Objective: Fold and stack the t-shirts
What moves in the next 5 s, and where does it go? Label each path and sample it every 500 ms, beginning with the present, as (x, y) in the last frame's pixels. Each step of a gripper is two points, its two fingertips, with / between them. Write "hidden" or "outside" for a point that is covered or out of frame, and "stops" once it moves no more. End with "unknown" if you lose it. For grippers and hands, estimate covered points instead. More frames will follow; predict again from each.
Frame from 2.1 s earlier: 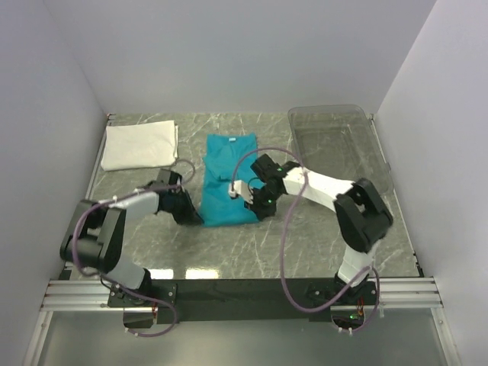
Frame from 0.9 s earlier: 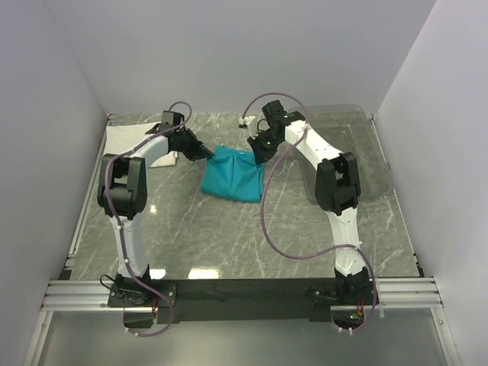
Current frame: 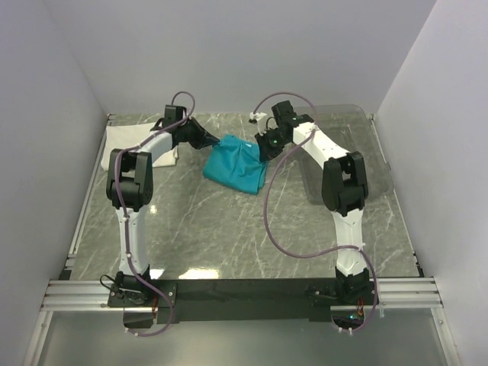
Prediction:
teal t-shirt: (236, 165) (239, 171) (240, 198) (241, 207) stops
robot's left gripper: (219, 141)/(219, 141) (210, 176)/(210, 176) (201, 242)/(203, 240) (190, 227)/(200, 221) (206, 201)/(215, 196) (211, 204)/(220, 201) (212, 206)/(220, 203) (216, 207)/(216, 207) (217, 199)/(217, 199) (213, 200)/(219, 198) (212, 204)/(218, 202)
robot's right gripper: (261, 161)/(261, 161) (262, 199)/(262, 199) (267, 245)/(267, 245) (269, 235)/(270, 226) (267, 217)/(272, 211) (270, 218)/(276, 211) (270, 220)/(274, 215) (272, 218)/(272, 218) (272, 213)/(272, 213) (270, 211)/(270, 211) (269, 210)/(269, 210)

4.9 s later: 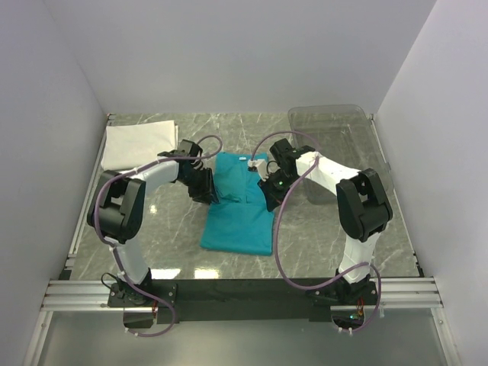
teal t-shirt: (239, 205) (239, 205) (238, 203) (239, 194) (239, 188) (239, 185) (239, 183) (239, 183) (239, 183) (241, 184) (242, 188)
robot's left gripper: (212, 203)/(218, 202) (213, 205)/(214, 205) (214, 193)/(214, 193) (212, 182)/(212, 182) (216, 176)/(216, 176) (213, 173)/(214, 172) (196, 158)/(207, 154) (196, 235)/(208, 230) (200, 224)/(212, 219) (207, 219)/(209, 218) (209, 222)/(209, 222)
robot's right gripper: (269, 210)/(269, 210) (269, 210)/(269, 210) (267, 204)/(267, 204) (271, 191)/(271, 191) (269, 184)/(269, 184) (266, 177)/(269, 175) (267, 181)/(272, 171) (267, 235)/(266, 222) (263, 230)/(264, 218) (262, 223)/(263, 221) (263, 229)/(263, 229)

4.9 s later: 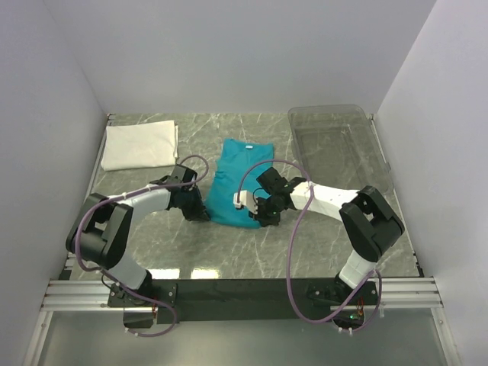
teal t-shirt: (242, 185) (239, 197) (238, 175) (240, 168) (243, 185) (245, 201) (242, 187) (240, 179) stops
robot's left gripper: (209, 219)/(209, 219) (207, 224)/(207, 224) (220, 154)/(220, 154) (223, 144)/(223, 144) (214, 171)/(214, 171) (217, 233)/(217, 233) (223, 213)/(223, 213) (228, 158)/(228, 158) (228, 159)/(229, 157) (210, 139)/(216, 136) (231, 184)/(231, 184)
robot's right gripper: (262, 225)/(262, 225) (266, 232)/(266, 232) (267, 170)/(267, 170) (268, 157)/(268, 157) (267, 178)/(267, 178) (275, 232)/(275, 232) (275, 212)/(275, 212) (270, 174)/(270, 174) (272, 173)/(275, 171) (268, 162)/(271, 159) (254, 202)/(254, 202)

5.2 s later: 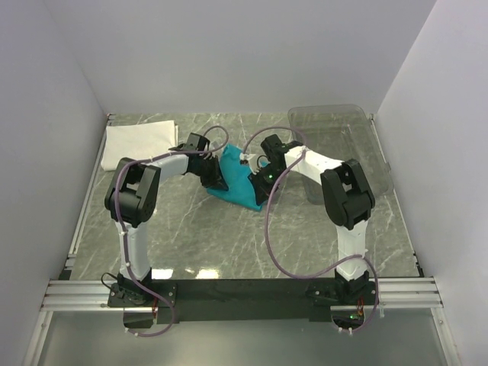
teal t-shirt: (241, 178) (241, 179) (241, 180) (240, 179) (237, 173) (240, 174) (246, 175) (250, 178) (231, 169) (193, 148) (173, 136)
robot's left gripper: (228, 189)/(228, 188) (223, 177)/(230, 174) (239, 156)/(244, 153) (232, 156)/(237, 152) (216, 145)/(226, 141) (205, 170)/(219, 166) (213, 175)/(228, 172) (233, 187)/(234, 187) (212, 173)/(212, 173) (179, 143)/(179, 143) (166, 125)/(166, 125)
robot's right gripper: (258, 204)/(258, 204) (262, 197)/(262, 197) (262, 177)/(262, 177) (270, 178)/(270, 178) (268, 176)/(272, 174) (269, 190)/(276, 184) (270, 189)/(277, 182) (272, 188)/(279, 181) (277, 187)/(284, 181) stops

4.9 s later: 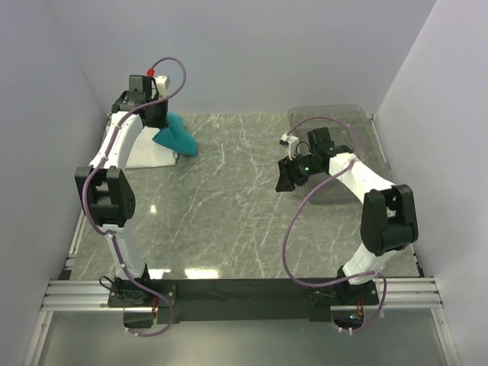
teal t-shirt: (175, 136) (165, 140) (162, 140) (163, 136) (158, 135) (151, 138) (146, 144) (140, 151) stops
robot's left gripper: (167, 125)/(167, 125) (150, 135)/(150, 135) (145, 133)/(145, 133) (151, 126)/(151, 126) (148, 117)/(148, 117) (138, 127)/(138, 127) (125, 144)/(134, 143) (106, 165)/(124, 149) (108, 158)/(118, 140) (105, 152)/(115, 136) (105, 150)/(114, 138)
robot's right gripper: (276, 190)/(284, 184) (275, 193)/(282, 188) (275, 194)/(282, 188) (274, 195)/(281, 190) (274, 195)/(281, 191) (274, 196)/(281, 191) (274, 197)/(281, 192) (273, 198)/(280, 194) stops

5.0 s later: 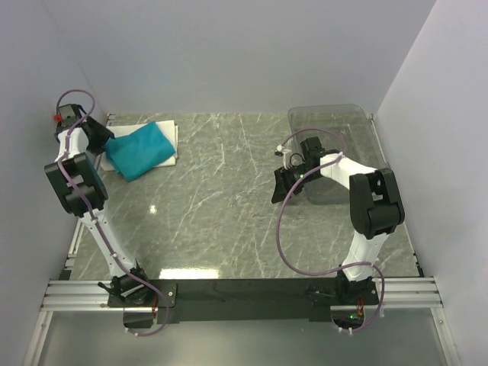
robot's left gripper: (106, 150)/(114, 138) (115, 146)/(115, 146) (115, 137)/(115, 137) (111, 134)/(120, 127) (101, 151)/(113, 139) (123, 174)/(130, 161) (127, 168)/(128, 166) (115, 159)/(117, 157) (108, 168)/(118, 158) (147, 134)/(147, 134) (165, 150)/(165, 149)

